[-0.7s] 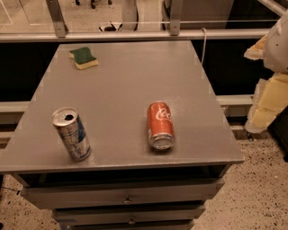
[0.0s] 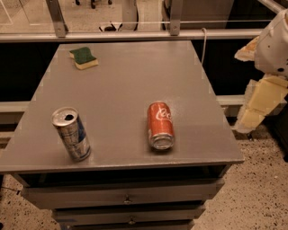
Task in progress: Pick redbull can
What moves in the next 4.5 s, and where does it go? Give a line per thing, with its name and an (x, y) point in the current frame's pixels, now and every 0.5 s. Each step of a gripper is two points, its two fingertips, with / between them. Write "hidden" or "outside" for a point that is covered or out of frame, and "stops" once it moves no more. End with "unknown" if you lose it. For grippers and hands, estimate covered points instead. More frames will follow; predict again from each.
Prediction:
silver and blue Red Bull can: (72, 134) (72, 134) (72, 134) (72, 134) (72, 134) (72, 134) (74, 127) (97, 105) (107, 91) (117, 74)
robot gripper: (239, 129)/(236, 56) (187, 129)/(184, 64) (135, 129)/(133, 73) (109, 141)/(105, 81) (84, 152)/(77, 89) (69, 148)/(65, 105) (68, 134)/(68, 109) (93, 112)/(94, 86) (103, 99)/(104, 72) (112, 82)/(115, 55)

